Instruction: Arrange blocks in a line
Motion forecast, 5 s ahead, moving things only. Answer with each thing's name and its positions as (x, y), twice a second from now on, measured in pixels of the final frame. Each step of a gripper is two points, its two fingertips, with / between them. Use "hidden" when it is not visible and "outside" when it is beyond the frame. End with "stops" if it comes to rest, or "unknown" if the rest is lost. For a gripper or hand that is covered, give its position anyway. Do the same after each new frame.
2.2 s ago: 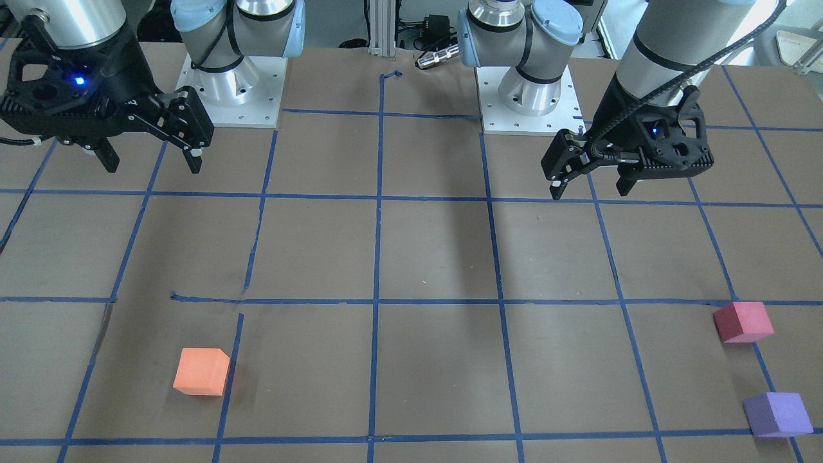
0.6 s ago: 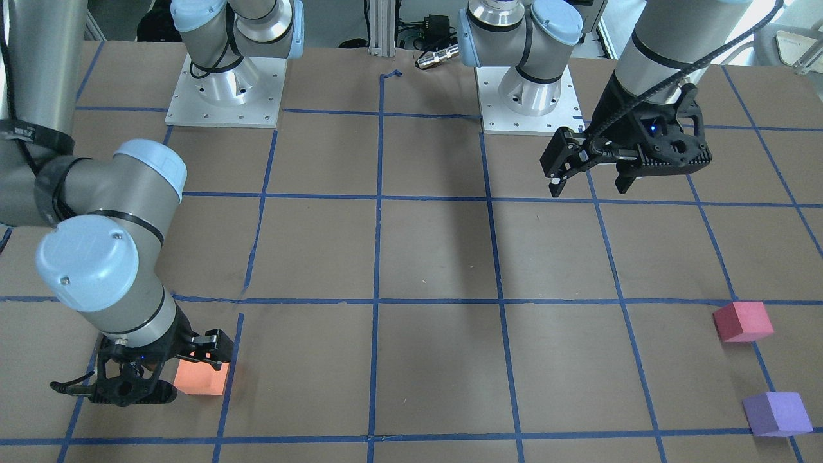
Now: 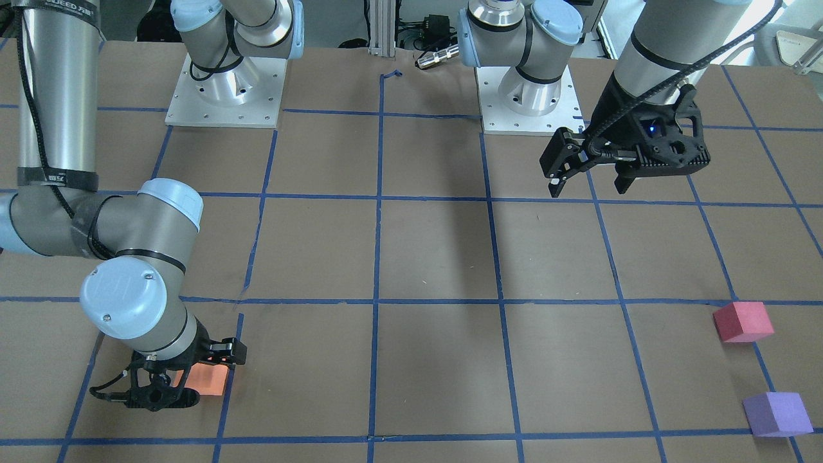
orange block: (202, 372) (203, 379) (230, 376) (314, 355) (388, 336) (387, 342) (388, 341) (389, 339) (391, 336) stops
robot's left gripper: (614, 189)/(554, 193) (614, 189)/(554, 193) (614, 189)/(554, 193) (614, 189)/(554, 193) (614, 189)/(554, 194) (614, 190)/(554, 194) (613, 191)/(553, 195) (611, 199)/(553, 203) (624, 204)/(564, 211) (623, 209)/(564, 216) (622, 232)/(562, 238)
robot's right gripper: (235, 364)/(182, 365) (224, 372)/(191, 372) (246, 380)/(214, 378) (365, 347)/(333, 346) (405, 332)/(375, 333) (403, 338)/(374, 339) (404, 336)/(375, 337) (405, 334)/(377, 335) (410, 330)/(381, 332) (416, 327)/(370, 331) (368, 327)/(312, 331)

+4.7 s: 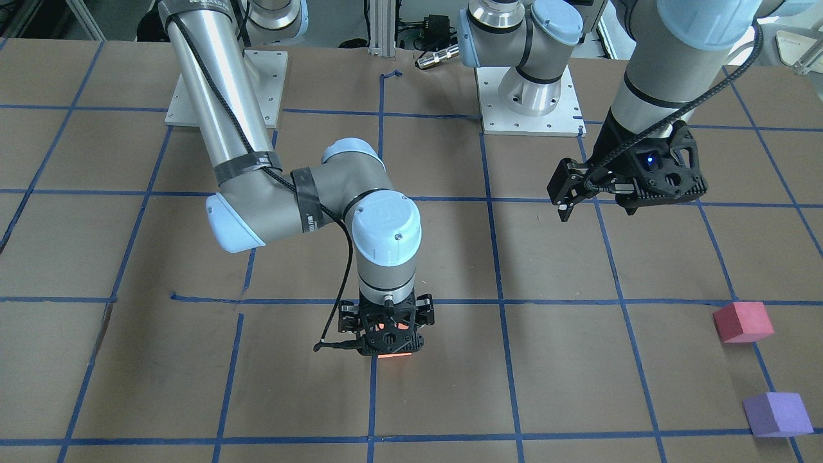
orange block: (393, 333) (393, 333) (393, 333) (393, 333) (393, 333) (395, 333) (417, 337) (538, 357) (660, 377) (706, 370) (746, 361)
robot's left gripper: (623, 212)/(564, 219) (616, 270)/(554, 275) (546, 339)/(484, 340) (464, 354)/(408, 355) (426, 349)/(375, 348) (419, 342)/(372, 340) (414, 343)/(385, 343) (493, 368)/(466, 372) (655, 386)/(626, 388) (763, 381)/(732, 382) (797, 363)/(766, 364)
robot's right gripper: (406, 330)/(354, 335) (315, 310)/(255, 313) (205, 209)/(133, 207) (225, 142)/(154, 145) (221, 141)/(149, 143) (212, 145)/(139, 144) stops

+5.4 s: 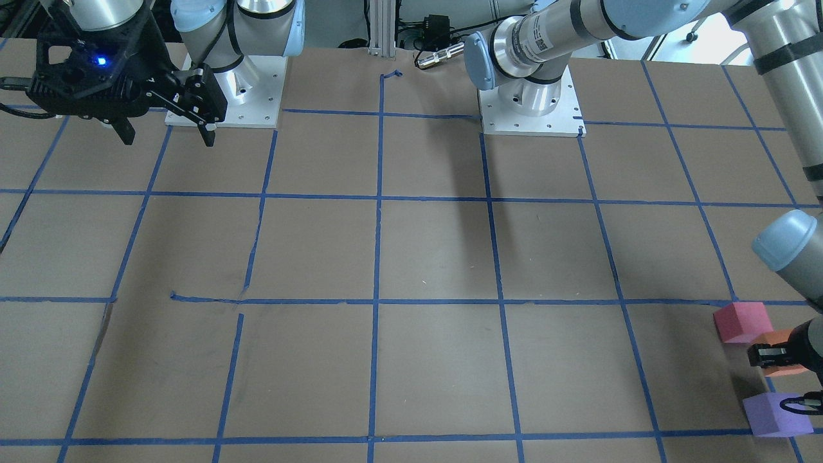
orange block: (781, 354) (768, 355) (759, 357) (757, 359) stops
robot's left gripper: (791, 361)/(760, 362) (775, 364)/(746, 364) (768, 366)/(739, 366) (769, 372)/(727, 371) (784, 371)/(731, 370) (798, 365)/(746, 366) (793, 363)/(738, 360) (765, 315)/(699, 306) (681, 220)/(616, 221) (598, 191)/(540, 201) (579, 187)/(522, 200)

